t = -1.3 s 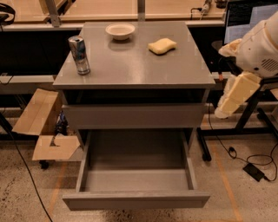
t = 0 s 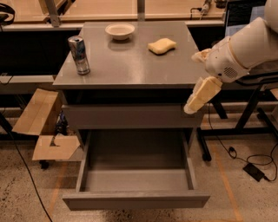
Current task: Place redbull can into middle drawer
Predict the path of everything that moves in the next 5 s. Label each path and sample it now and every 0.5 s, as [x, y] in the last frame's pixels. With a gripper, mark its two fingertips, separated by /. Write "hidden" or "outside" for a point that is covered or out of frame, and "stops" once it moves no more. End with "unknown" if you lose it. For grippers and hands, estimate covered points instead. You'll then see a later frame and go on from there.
robot gripper with yellow padded fingers: [188, 111]/[193, 58] [168, 94]/[175, 47] [149, 78]/[156, 37] [130, 78]/[139, 40] [113, 76]/[122, 43] [98, 73]/[108, 41] [81, 71]/[92, 38] [72, 69]/[82, 38] [67, 63]/[76, 39] [66, 55]/[75, 38] [67, 52]/[76, 36]

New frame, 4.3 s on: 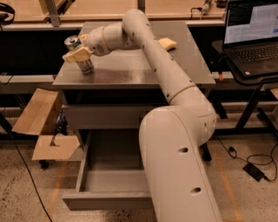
blue and silver Red Bull can: [79, 55] [82, 51] [85, 51] [92, 48] [100, 42] [104, 48] [112, 69] [112, 79] [112, 90] [112, 106] [115, 120]
robot gripper with yellow padded fingers: [64, 58]/[73, 41] [68, 52]/[76, 36] [72, 52]/[80, 36] [79, 49]/[87, 32] [84, 41]/[94, 23] [87, 47]/[98, 29] [93, 68]/[106, 50] [94, 79]/[107, 61] [96, 89]/[108, 72] [98, 108]/[109, 90] [103, 123]/[112, 106]

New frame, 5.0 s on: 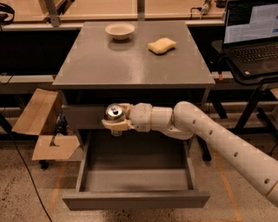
blue and silver Red Bull can: [115, 120] [115, 122] [118, 127] [120, 134] [120, 144] [121, 152] [122, 157] [121, 160] [122, 165] [122, 169] [121, 171]
robot gripper with yellow padded fingers: [103, 123]/[112, 106] [103, 125]/[112, 109] [106, 131]/[114, 114] [109, 138]/[117, 122] [110, 148]/[117, 132] [111, 156]/[118, 141] [112, 161]/[119, 147] [111, 164]/[118, 149] [112, 170]/[119, 155] [113, 175]/[119, 160] [112, 176]/[117, 161]

